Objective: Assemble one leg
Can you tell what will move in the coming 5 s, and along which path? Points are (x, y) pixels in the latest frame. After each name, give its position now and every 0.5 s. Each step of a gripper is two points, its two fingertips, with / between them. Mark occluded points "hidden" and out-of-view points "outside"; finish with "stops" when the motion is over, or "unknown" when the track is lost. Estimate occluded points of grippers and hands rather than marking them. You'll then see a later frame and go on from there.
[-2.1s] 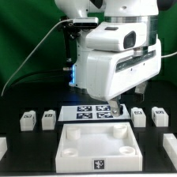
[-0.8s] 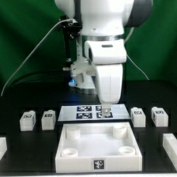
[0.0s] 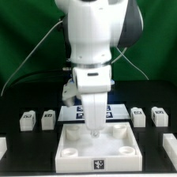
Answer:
white square tabletop: (98, 148) (99, 150) (100, 151) (101, 153) (115, 154) (133, 156) stops
gripper: (94, 135)/(92, 122) (91, 136)/(90, 128) (90, 132)/(90, 131) (90, 132)/(90, 131) (106, 138)/(105, 137) (120, 139)/(120, 137) (120, 140)/(119, 136) (120, 146)/(118, 131) (120, 146)/(118, 131) (122, 138)/(124, 124) (149, 117)/(165, 108)

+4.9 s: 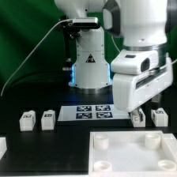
white table leg with tags: (160, 117) (160, 117) (160, 117) (160, 117) (160, 117) (160, 117) (161, 117) (161, 117) (161, 111) (161, 103) (161, 96)
gripper: (142, 120)/(157, 110) (150, 115)/(174, 109) (159, 112)/outside (155, 111)/outside (155, 114)/outside (153, 119)/(175, 115) (157, 118)/(171, 116) (159, 118)/(169, 116) (159, 115)/(169, 113) (157, 86)/(169, 83) (153, 88)/(166, 85)

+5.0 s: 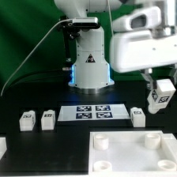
white table leg with tags: (161, 96) (150, 99) (144, 114) (155, 125) (166, 137) (168, 141) (169, 145) stops
gripper: (153, 88)/(166, 85) (140, 84)/(155, 83) (132, 101)/(147, 100) (151, 109)/(167, 107) (156, 121)/(172, 118) (160, 131)/(175, 128) (159, 134)/(175, 131) (153, 136)/outside (150, 137)/outside (150, 138)/outside (156, 131)/outside

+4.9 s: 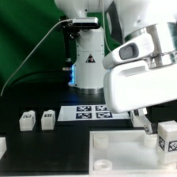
white table leg with tags: (169, 144) (169, 144) (169, 144) (167, 144) (166, 145) (165, 146) (165, 146) (167, 146) (170, 147) stops
gripper: (155, 133)/outside (151, 129)/outside (151, 136)/outside (155, 140)/outside (158, 139)/(175, 134) (155, 139)/(174, 138) (153, 135)/(168, 140) (157, 133)/(167, 139) (154, 129)/outside (151, 136)/outside (156, 139)/outside

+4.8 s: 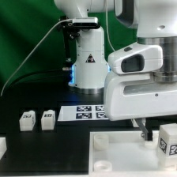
white table leg with tags: (170, 147) (168, 147) (168, 147) (169, 147) (170, 147) (170, 147) (168, 147) (166, 147) (168, 147) stops
gripper: (151, 140)/outside (158, 138)/(175, 139) (160, 135)/(173, 141) (160, 133)/(170, 140) (152, 131)/outside (148, 136)/outside (144, 135)/outside (156, 132)/(174, 134) (167, 130)/outside (169, 130)/outside (161, 131)/outside

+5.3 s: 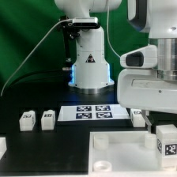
gripper: (158, 134)/outside (147, 141)/outside (157, 138)/(175, 138) (158, 137)/(173, 141) (168, 135)/(173, 142) (161, 132)/outside (150, 136)/outside (148, 141)/outside (157, 140)/(175, 142) (162, 137)/(167, 145) (163, 134)/(167, 149)

